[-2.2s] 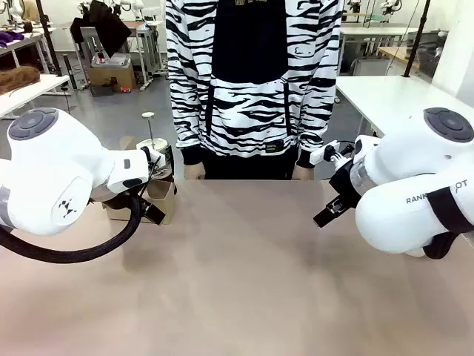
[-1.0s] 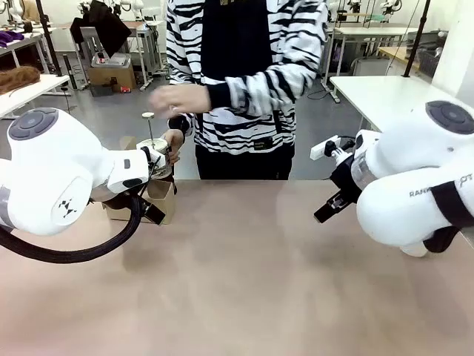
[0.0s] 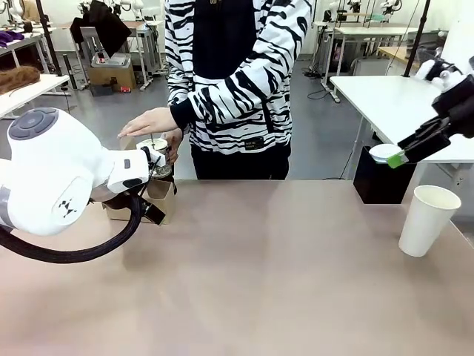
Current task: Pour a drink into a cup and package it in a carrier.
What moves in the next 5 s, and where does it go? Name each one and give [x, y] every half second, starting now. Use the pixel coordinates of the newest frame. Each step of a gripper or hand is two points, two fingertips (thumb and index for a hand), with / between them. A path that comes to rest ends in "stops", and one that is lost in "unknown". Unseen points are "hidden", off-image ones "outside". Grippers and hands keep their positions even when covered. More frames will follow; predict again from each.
glass French press: [158, 165] [158, 165] [158, 165] [159, 163] [163, 148] [168, 117] [168, 112] [167, 121] [180, 116] [208, 108] [220, 108]
tall white paper cup: [427, 221] [427, 221] [427, 221] [427, 221] [427, 221] [427, 221] [427, 221] [427, 221] [426, 221] [423, 220] [418, 220]
hand on the left: [167, 148]/[169, 159] [167, 149]/[169, 159] [167, 149]/[169, 159] [167, 146]/[169, 156] [165, 127]/[164, 136] [159, 91]/[154, 101] [154, 85]/[151, 96] [153, 93]/[150, 104] [167, 88]/[163, 100] [197, 79]/[193, 92] [210, 76]/[206, 91]
hand on the right: [138, 134]/[118, 136] [142, 139]/[125, 138] [146, 144]/[132, 139] [148, 144]/[134, 139] [153, 126]/[138, 123] [165, 86]/[148, 85] [168, 79]/[152, 74] [168, 88]/[152, 85] [184, 83]/[169, 79] [216, 76]/[203, 71] [229, 76]/[216, 71]
robot's right gripper: [399, 148]/[387, 163] [401, 145]/[389, 159] outside outside outside outside outside [470, 215]/outside [449, 209]/[451, 224] [439, 208]/[440, 222] [422, 212]/[426, 225]

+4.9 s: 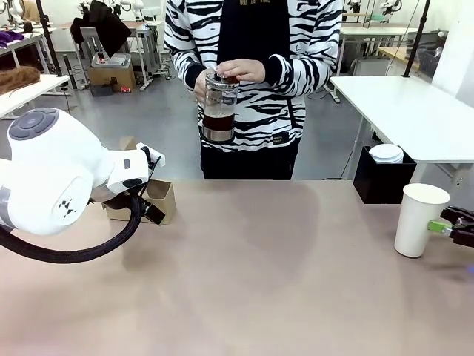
glass French press: [220, 108] [218, 109] [218, 109] [217, 109] [217, 108] [223, 108] [238, 111] [257, 118] [267, 123] [270, 126] [270, 126]
tall white paper cup: [419, 220] [413, 221] [409, 222] [394, 203] [354, 172] [309, 163] [298, 164] stops
hand on the left: [210, 76]/[206, 90] [210, 76]/[205, 91] [209, 77]/[204, 92] [208, 77]/[203, 92] [207, 77]/[203, 92] [211, 80]/[209, 93] [227, 83]/[226, 95] [252, 92]/[249, 104] [270, 97]/[265, 108] [281, 97]/[274, 110] [285, 96]/[279, 108]
hand on the right: [229, 76]/[216, 70] [228, 77]/[216, 73] [228, 78]/[215, 73] [227, 77]/[215, 72] [228, 75]/[216, 71] [235, 73]/[223, 69] [242, 67]/[244, 73] [260, 73]/[274, 85] [272, 79]/[291, 97] [276, 82]/[298, 105] [277, 82]/[300, 107]
robot's right gripper: [426, 211]/[430, 224] [402, 211]/[408, 225] [393, 213]/[398, 225] [391, 200]/[394, 210] [334, 155]/[326, 155] [301, 152]/[289, 153] [296, 157]/[283, 161] stops

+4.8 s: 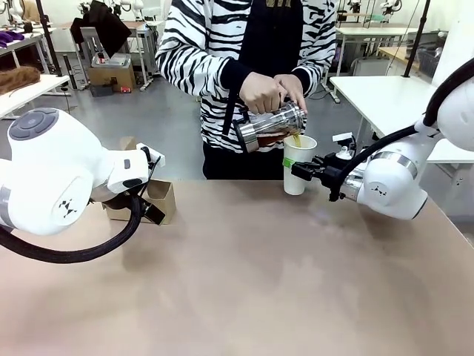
glass French press: [270, 126] [270, 125] [272, 125] [271, 126] [266, 129] [191, 144] [151, 159] [144, 165] stops
hand on the left: [284, 96]/[278, 109] [287, 94]/[281, 108] [291, 93]/[285, 106] [281, 96]/[274, 109] [251, 109]/[251, 120] [188, 118]/[185, 129] [157, 133]/[151, 142] [169, 143]/[165, 151] [195, 146]/[196, 155] [221, 149]/[226, 159] [250, 157]/[256, 165]
hand on the right: [276, 82]/[299, 106] [278, 82]/[301, 108] [281, 83]/[302, 110] [275, 80]/[298, 103] [254, 82]/[271, 95] [191, 108]/[185, 112] [153, 130]/[137, 129] [188, 136]/[180, 134] [261, 133]/[267, 132] [334, 130]/[353, 130] [371, 136]/[390, 142]

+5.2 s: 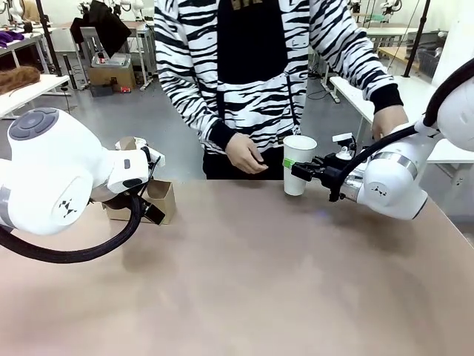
white plastic lid: hidden [355, 135] [302, 141] [301, 143] [301, 144] [301, 144] [301, 144] [301, 143] [301, 143] [301, 143] [306, 132]
hand on the left: [262, 161]/[267, 168] [277, 168]/[282, 183] [287, 166]/[295, 190] [288, 166]/[300, 189] [288, 165]/[299, 188] [288, 165]/[298, 189] [274, 165]/[283, 187] [206, 170]/[210, 179] [162, 156]/[157, 160] [139, 143]/[130, 147] [148, 138]/[142, 145]
hand on the right: [376, 141]/[391, 150] [347, 132]/[366, 136] [292, 141]/[307, 150] [283, 139]/[295, 151] [284, 139]/[293, 152] [283, 139]/[293, 152] [284, 143]/[294, 156] [291, 163]/[296, 172] [281, 172]/[286, 178] [271, 175]/[274, 180] [268, 166]/[269, 171]

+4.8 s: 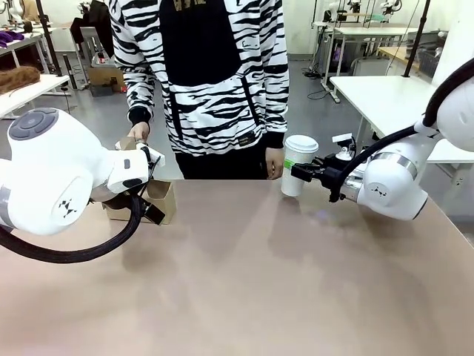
glass French press: [141, 166] [158, 159] [241, 132] [305, 111] [357, 93] hidden hidden hidden [412, 79] stops
tall white paper cup: [297, 167] [309, 140] [347, 80] [355, 72] [361, 66] stops
white plastic lid: [301, 143] [313, 114] [357, 41] [366, 30] [373, 21] stops
hand on the left: [139, 141]/[134, 148] [160, 134]/[153, 141] [230, 116]/[229, 125] [293, 98]/[294, 107] [344, 80]/[347, 89] [346, 65]/[350, 73] outside outside [406, 76]/[404, 86] outside outside
hand on the right: [270, 175]/[270, 179] [267, 154]/[267, 158] [257, 131]/[256, 136] outside outside outside outside outside outside outside outside
robot's left gripper: [161, 221]/[136, 205] [161, 221]/[136, 205] [161, 221]/[136, 205] [161, 221]/[136, 205] [161, 221]/[136, 205] [161, 221]/[136, 204] [151, 185]/[120, 172] [131, 137]/[94, 130] [150, 141]/[116, 138] [137, 148]/[126, 147] [132, 147]/[129, 147]
robot's right gripper: [296, 159]/[284, 162] [305, 134]/[293, 139] [342, 71]/[330, 72] [352, 58]/[341, 56] stops

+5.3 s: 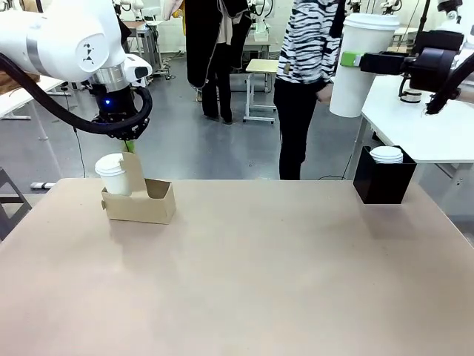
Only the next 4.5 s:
tall white paper cup: [361, 66] [361, 66] [361, 66] [361, 66] [361, 66] [361, 66] [361, 66] [348, 80] [315, 115] [286, 139]
white plastic lid: [373, 21] [373, 21] [373, 21] [373, 21] [373, 21] [373, 21] [373, 21] [358, 36] [322, 75] [291, 101]
brown cardboard cup carrier: [139, 193] [139, 193] [143, 184] [176, 196] [227, 226] [235, 240] stops
white lidded paper cup: [118, 183] [117, 184] [120, 175] [153, 187] [204, 216] [213, 231] stops
hand on the left: outside [287, 105]/[280, 108] [240, 108]/[236, 111] outside outside outside outside [199, 130]/[197, 135] [213, 142]/[213, 147] [218, 151]/[217, 156]
hand on the right: [318, 99]/[324, 105] [322, 102]/[324, 105] [302, 102]/[304, 106] [289, 106]/[292, 110] [289, 114]/[291, 119] [290, 114]/[291, 119] [275, 122]/[276, 127] [270, 132]/[270, 137] [281, 146]/[280, 151] outside
robot's left gripper: [131, 148]/[130, 148] [132, 148]/[132, 148] [132, 138]/[132, 138] [168, 124]/[168, 124] [222, 169]/[221, 169] [239, 191]/[239, 191] [246, 191]/[237, 192] [252, 190]/[227, 189] [229, 148]/[183, 141] [105, 151]/[75, 128]
robot's right gripper: [353, 59]/[342, 58] [353, 59]/[342, 58] [353, 59]/[342, 58] [353, 60]/[342, 59] [353, 60]/[342, 59] [353, 60]/[342, 59] [353, 60]/[342, 59] [351, 62]/[340, 61] [306, 107]/[299, 109] [272, 129]/[268, 138]

